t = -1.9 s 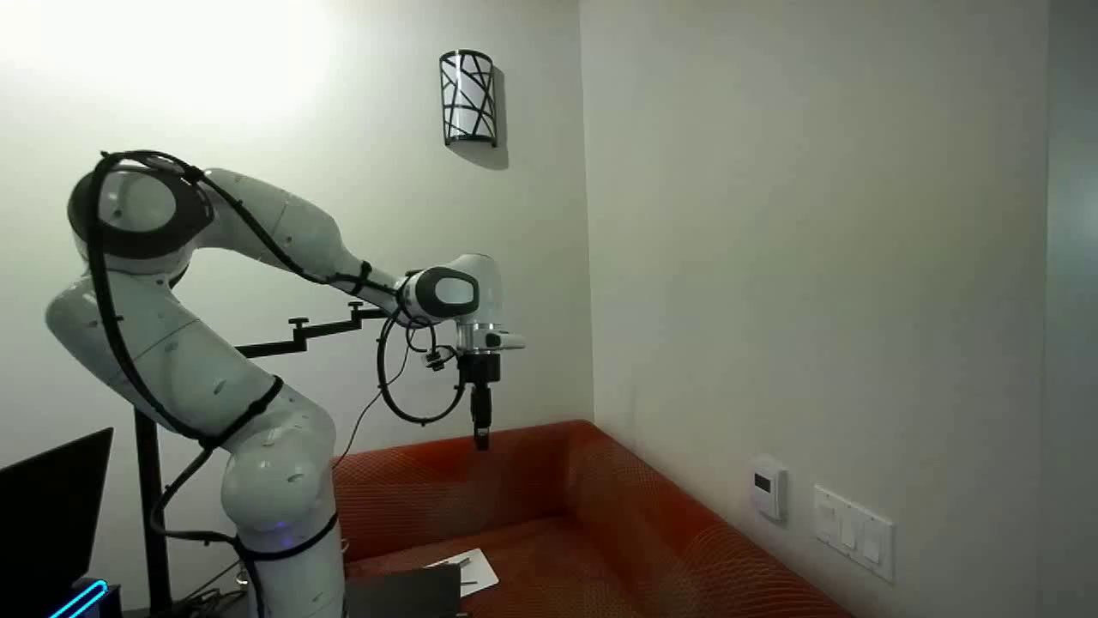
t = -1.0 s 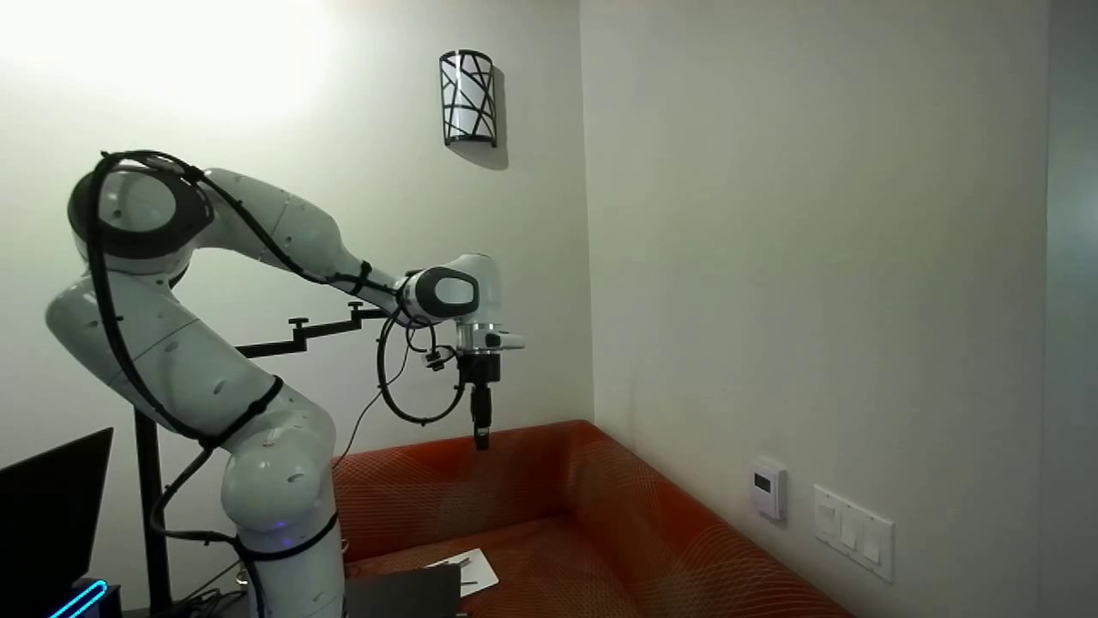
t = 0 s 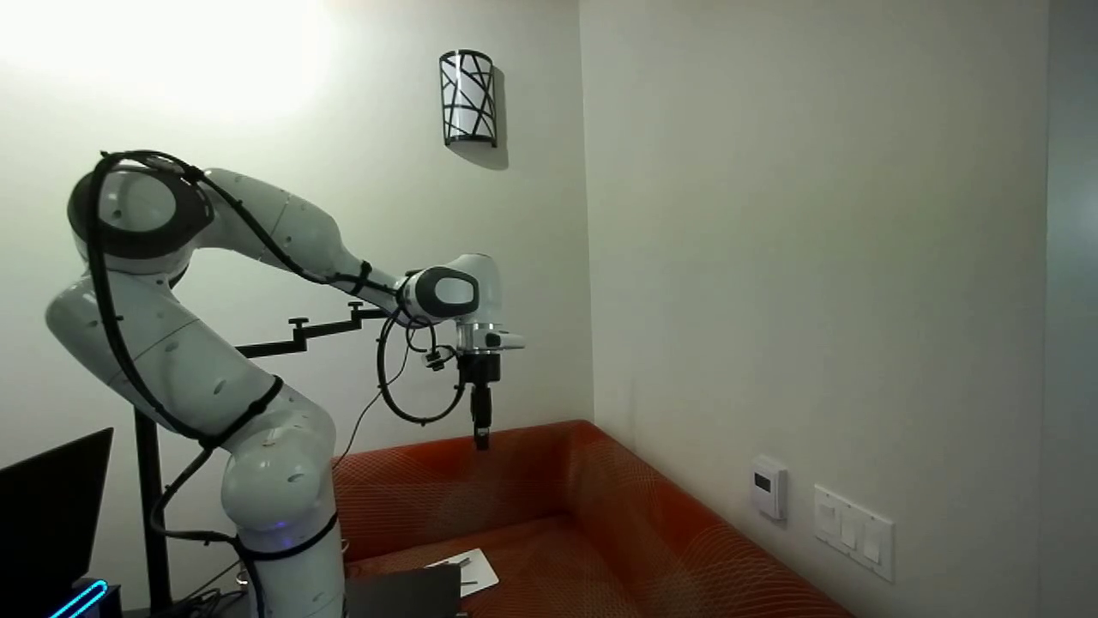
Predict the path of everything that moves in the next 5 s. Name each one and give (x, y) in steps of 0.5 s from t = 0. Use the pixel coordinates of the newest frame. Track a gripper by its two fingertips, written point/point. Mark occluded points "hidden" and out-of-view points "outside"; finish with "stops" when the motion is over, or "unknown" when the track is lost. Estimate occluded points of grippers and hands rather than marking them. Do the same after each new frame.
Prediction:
gripper: (484, 449)/(481, 441) (484, 449)/(481, 441) (484, 449)/(481, 441) (490, 446)/(487, 439) (523, 438)/(528, 432) (536, 453)/(549, 446) (553, 480)/(565, 466) (581, 522)/(589, 502) (604, 551)/(611, 529) (613, 569)/(628, 546) (611, 579)/(629, 555)

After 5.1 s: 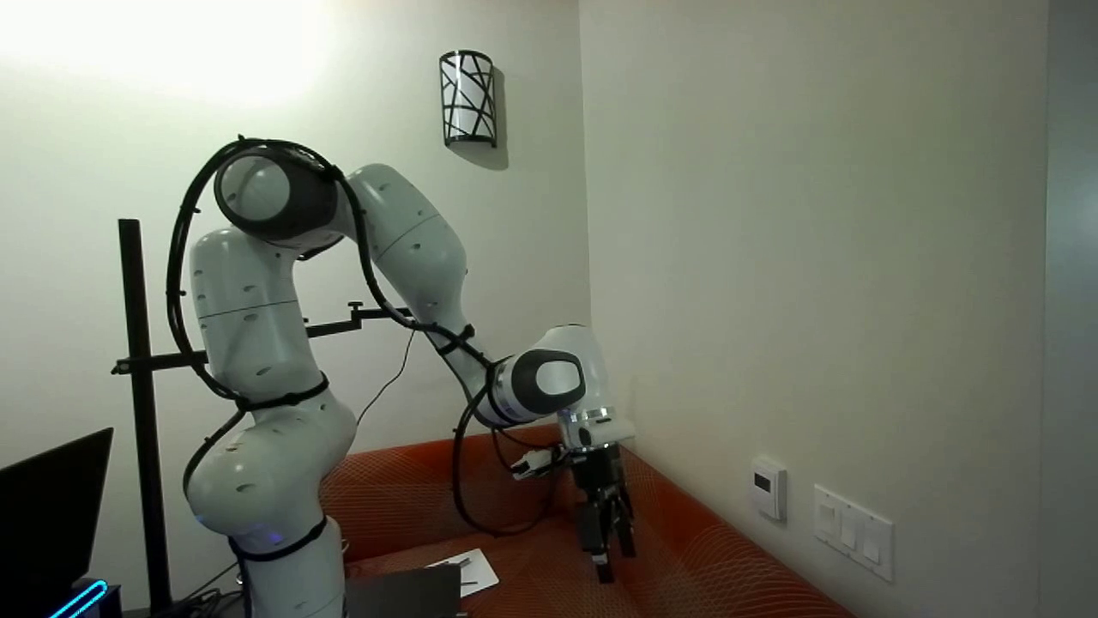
gripper: (611, 579)/(629, 555) (616, 588)/(634, 564) outside/(655, 590) outside outside outside outside outside outside outside outside

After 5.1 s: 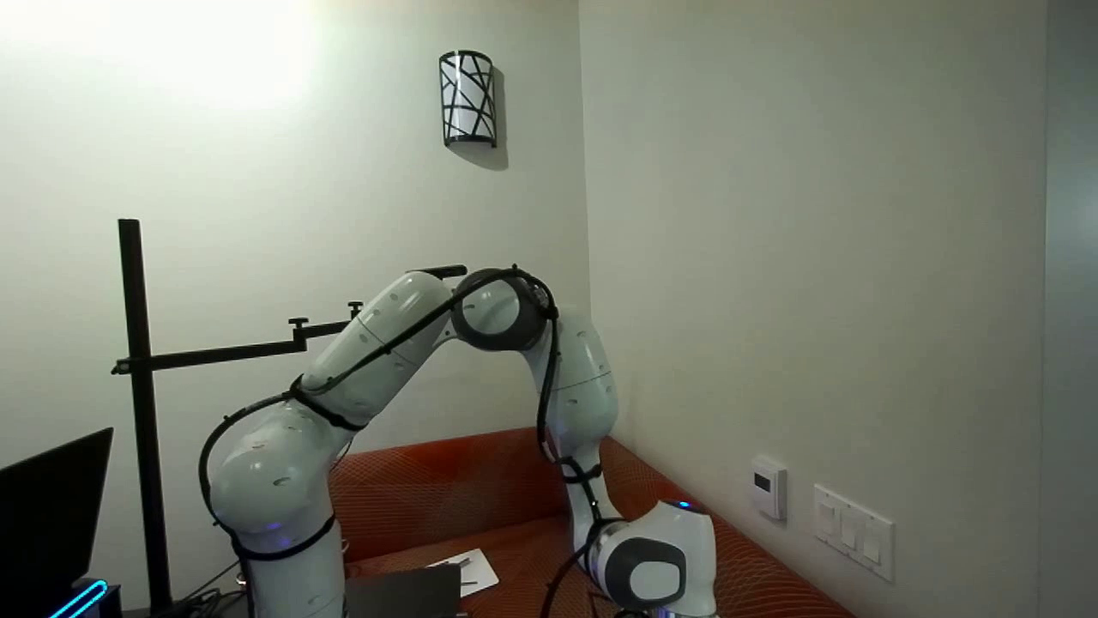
dark red block: hidden hidden hidden hidden hidden hidden hidden (745, 604) (770, 608) hidden hidden
gripper: outside outside outside outside outside outside outside (760, 616)/(760, 603) (793, 614)/(788, 600) outside/(818, 616) outside

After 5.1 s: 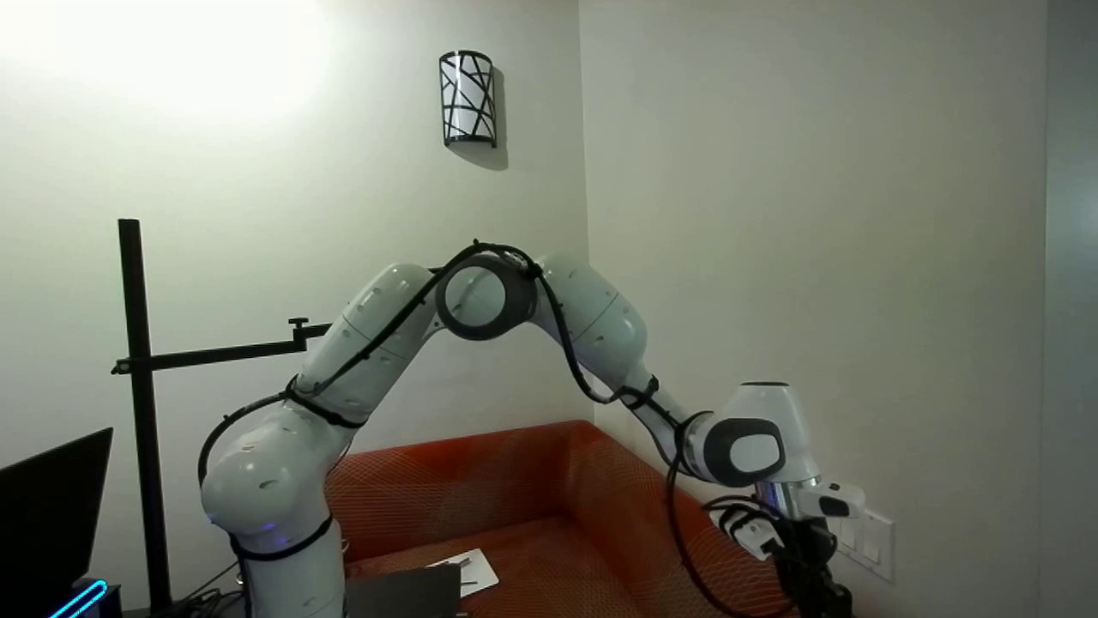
gripper: outside outside outside outside/(801, 613) (792, 580)/(760, 553) (708, 532)/(692, 510) (673, 576)/(658, 547) outside/(656, 597) outside outside outside

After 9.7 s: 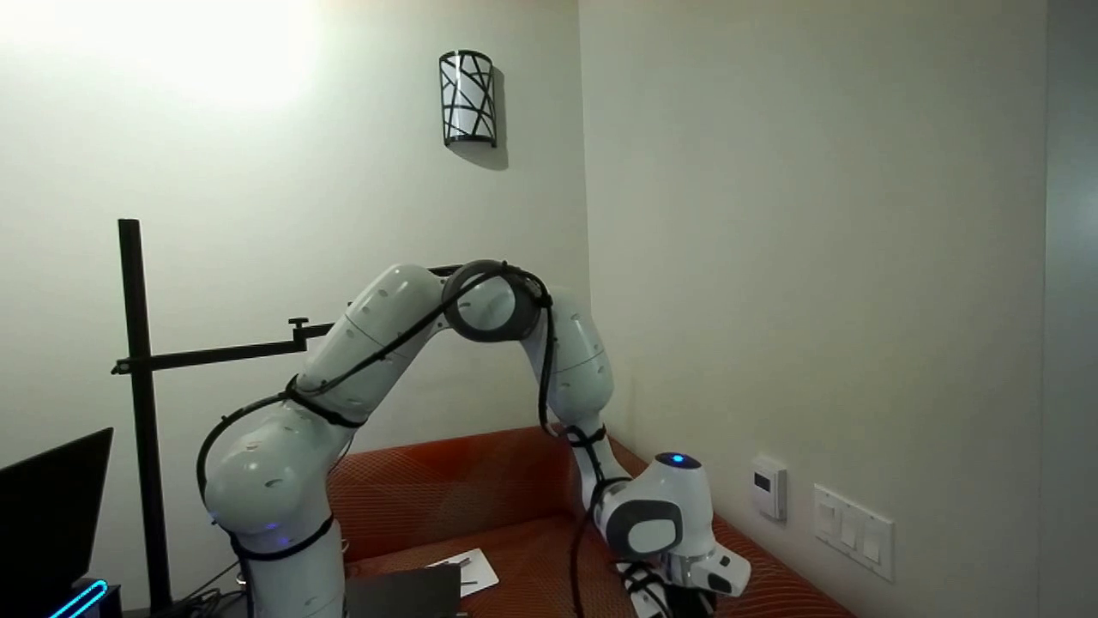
gripper: outside outside/(704, 616) (755, 605)/(752, 600) (795, 612)/(791, 607) outside outside outside outside/(829, 606) (841, 530)/(807, 506) (794, 496)/(772, 476) (755, 510)/(738, 489)

